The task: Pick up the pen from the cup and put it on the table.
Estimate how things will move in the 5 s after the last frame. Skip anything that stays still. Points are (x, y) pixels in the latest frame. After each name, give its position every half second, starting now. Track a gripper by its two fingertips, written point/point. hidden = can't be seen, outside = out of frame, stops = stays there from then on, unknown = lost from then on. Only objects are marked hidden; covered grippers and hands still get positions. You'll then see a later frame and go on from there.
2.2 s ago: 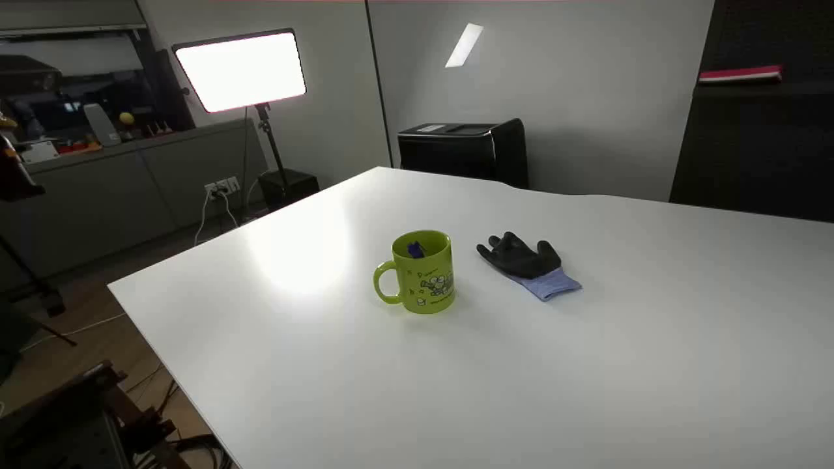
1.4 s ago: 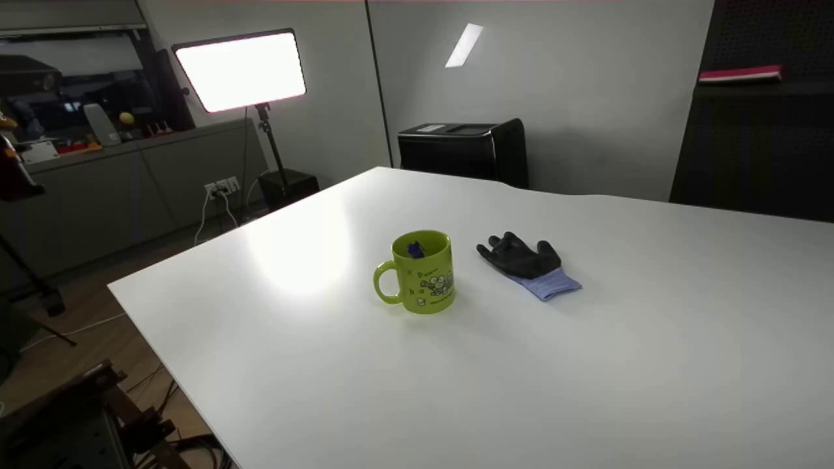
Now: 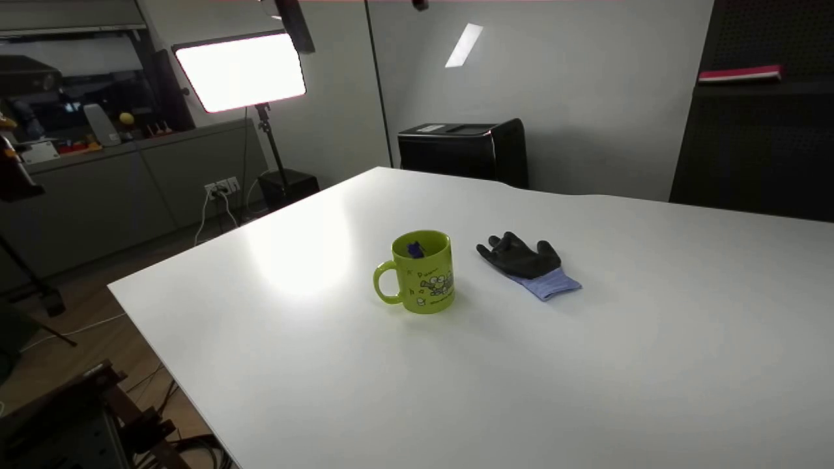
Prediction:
gripper: (419, 7)/(312, 49) (460, 75)/(358, 104) (488, 106)/(386, 129) (488, 104)/(387, 127) (456, 146)/(357, 165) (380, 210)/(288, 230) (373, 233)/(292, 257) (391, 244)/(321, 270) (417, 229)/(356, 257) (428, 220)/(369, 250) (453, 227)/(394, 257)

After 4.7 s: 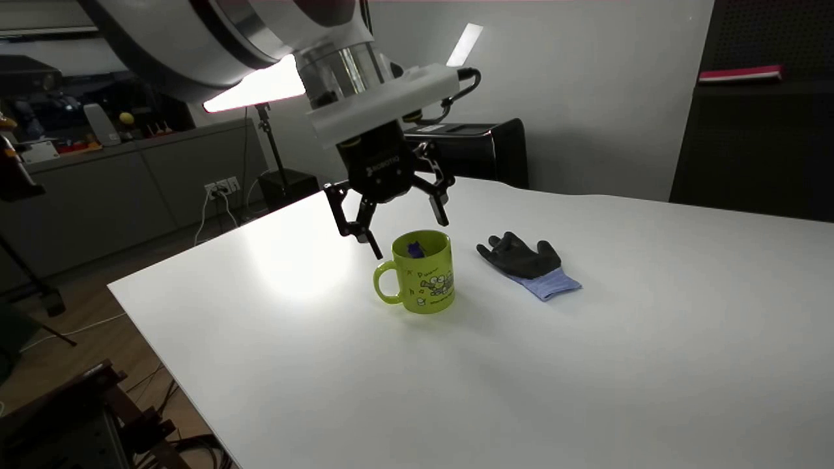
white pen with blue cap: (420, 268) (420, 268) (420, 268) (421, 268) (420, 252) (417, 220) (414, 189) (400, 162) (377, 178) (342, 227) (310, 279)
gripper: (441, 224)/(382, 255) (454, 229)/(396, 258) (449, 230)/(391, 259) (439, 242)/(406, 258) (430, 249)/(417, 255) (429, 228)/(416, 235) (423, 172)/(409, 178) (411, 132)/(397, 137) (378, 165)/(365, 171) (342, 209)/(329, 218) (302, 268)/(288, 277)

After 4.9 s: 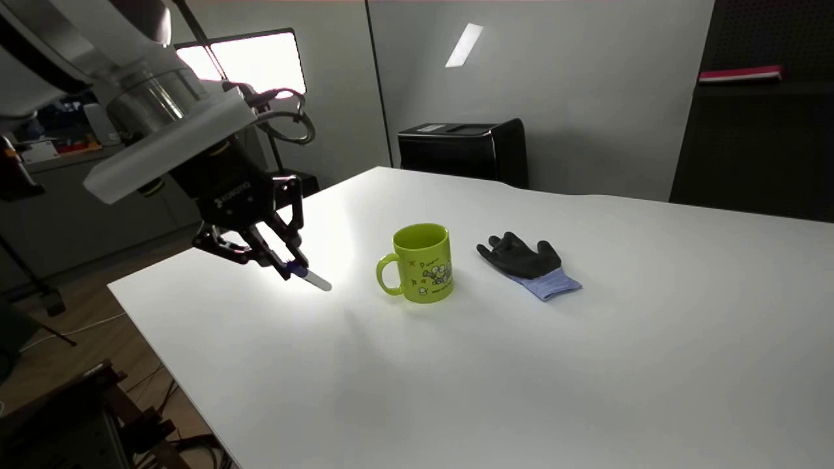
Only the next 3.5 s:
white pen with blue cap: (309, 276) (314, 295) (320, 313) (326, 346) (344, 366) (335, 381) (321, 391) (321, 391)
gripper: (303, 263)/(289, 272) (305, 297)/(291, 306) (336, 309)/(321, 319) (344, 370)/(326, 379) (378, 343)/(345, 357) (432, 260)/(372, 283) (410, 216)/(339, 239) (372, 207)/(302, 219)

